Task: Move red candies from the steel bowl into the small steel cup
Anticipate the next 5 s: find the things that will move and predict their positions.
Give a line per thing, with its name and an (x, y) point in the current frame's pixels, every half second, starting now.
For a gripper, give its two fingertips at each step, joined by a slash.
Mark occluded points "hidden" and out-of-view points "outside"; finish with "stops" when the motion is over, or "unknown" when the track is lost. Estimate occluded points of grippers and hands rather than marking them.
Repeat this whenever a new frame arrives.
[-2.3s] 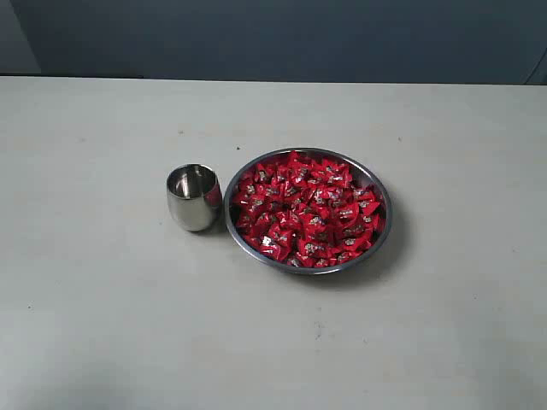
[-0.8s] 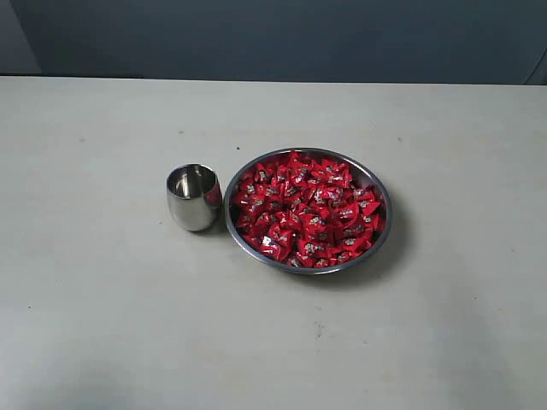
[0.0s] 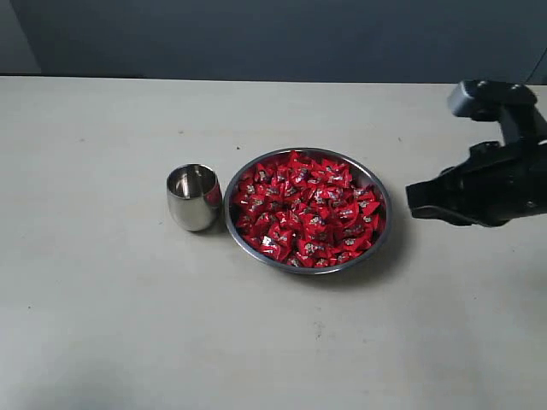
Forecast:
red wrapped candy: (349, 230) (349, 230) (348, 230) (347, 231) (347, 231) (320, 200) (275, 149) (211, 161) (195, 183) (193, 191) (193, 191)
robot's right gripper: (417, 210)/(417, 210) (351, 206)/(375, 203) (345, 229)/(355, 227) (351, 192)/(351, 192) (341, 222)/(364, 215) (340, 229)/(351, 227) (292, 143)/(304, 140) (193, 161)/(205, 155) (193, 172)/(212, 164) (227, 137)/(246, 128) (313, 206)/(330, 199)

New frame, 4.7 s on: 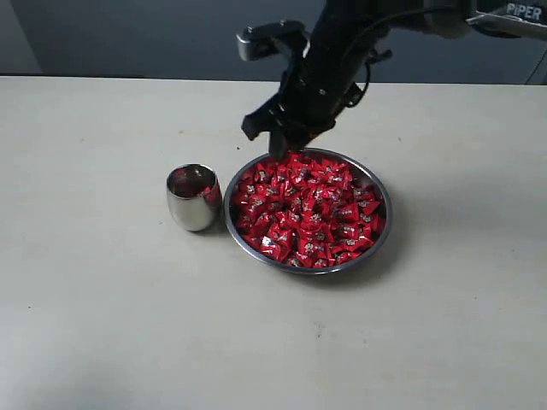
red wrapped candy: (344, 214) (344, 214) (344, 214) (343, 216) (342, 183) (217, 158) (194, 189) stops
robot's right gripper: (271, 160)/(289, 152) (319, 218)/(336, 210) (322, 207)/(340, 203) (332, 215)/(348, 211) (331, 178)/(341, 176) (201, 151)/(212, 149) (176, 179)/(197, 173) (166, 163)/(192, 155) (204, 129)/(204, 129) (305, 164)/(305, 164) (341, 194)/(341, 194)

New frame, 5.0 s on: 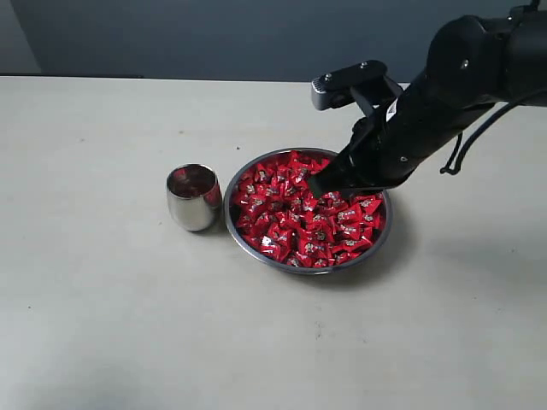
red wrapped candy: (317, 235) (317, 235) (317, 235) (316, 235) (313, 236) (312, 216) (273, 187) (225, 171) (188, 163) (197, 179) (197, 184)
robot's right gripper: (341, 194)/(341, 194) (337, 183)/(337, 183) (331, 216)/(331, 216) (303, 222)/(324, 212) (309, 238)/(321, 233) (311, 204)/(313, 204) (280, 190)/(282, 190) (231, 152)/(233, 152) (194, 161)/(196, 161) (199, 172)/(200, 172) (183, 159)/(214, 159)

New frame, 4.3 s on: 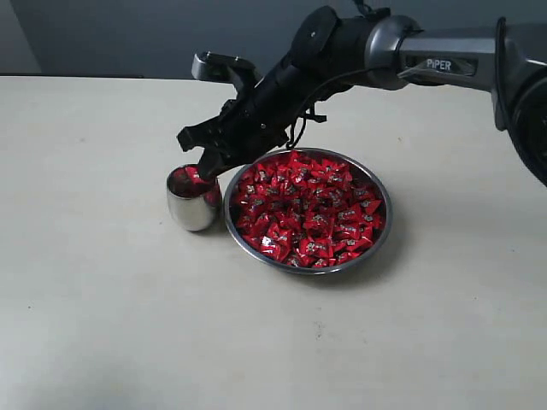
red wrapped candy: (197, 177) (197, 182) (197, 187) (197, 192) stops
red wrapped candy: (273, 205) (273, 205) (273, 205) (273, 205) (273, 205) (267, 176) (216, 156) (188, 164) (194, 178) (199, 190) (199, 190)
robot's right gripper: (200, 175)/(202, 175) (188, 168)/(207, 167) (232, 152)/(264, 149) (262, 175)/(289, 168) (257, 208)/(287, 203) (269, 182)/(270, 182) (217, 145)/(217, 145) (190, 175)/(191, 175) (217, 161)/(238, 158) (259, 164)/(286, 159) (232, 207)/(258, 200)

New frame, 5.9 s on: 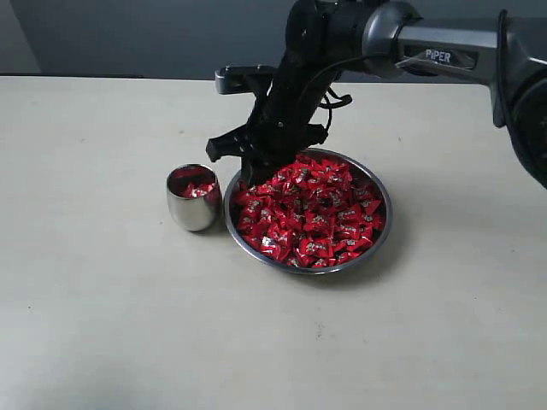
red wrapped candy: (251, 211) (251, 212) (250, 214) (250, 212) (252, 215) (227, 165) (197, 165) (190, 191) stops
red wrapped candy: (272, 248) (272, 248) (272, 248) (272, 248) (272, 248) (272, 248) (272, 248) (272, 248) (266, 244) (263, 209) (217, 165)
robot's right gripper: (245, 185)/(254, 183) (243, 205)/(261, 202) (250, 212)/(251, 212) (251, 167)/(253, 167) (238, 219)/(257, 216) (234, 164)/(245, 163) (176, 177)/(195, 174) (243, 181)/(272, 167) (247, 243)/(278, 230) (268, 209)/(270, 208) (234, 189)/(235, 188)

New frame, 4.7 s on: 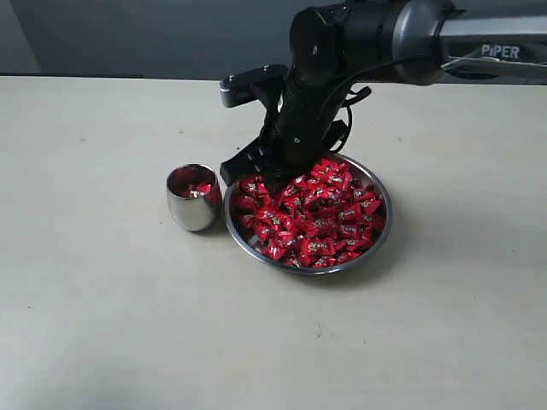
red wrapped candy: (266, 187) (184, 150) (181, 174) (191, 190) stops
red wrapped candy: (288, 239) (288, 239) (288, 239) (288, 239) (288, 239) (288, 239) (288, 239) (288, 239) (294, 239) (257, 195) (218, 151)
robot's right gripper: (269, 191)/(271, 191) (188, 170)/(190, 169) (188, 191)/(190, 191) (193, 166)/(212, 160) (266, 179)/(288, 171) (291, 229)/(316, 219) (303, 217)/(303, 217) (280, 214)/(298, 209) (291, 247)/(294, 246) (280, 190)/(280, 190) (210, 153)/(210, 153)

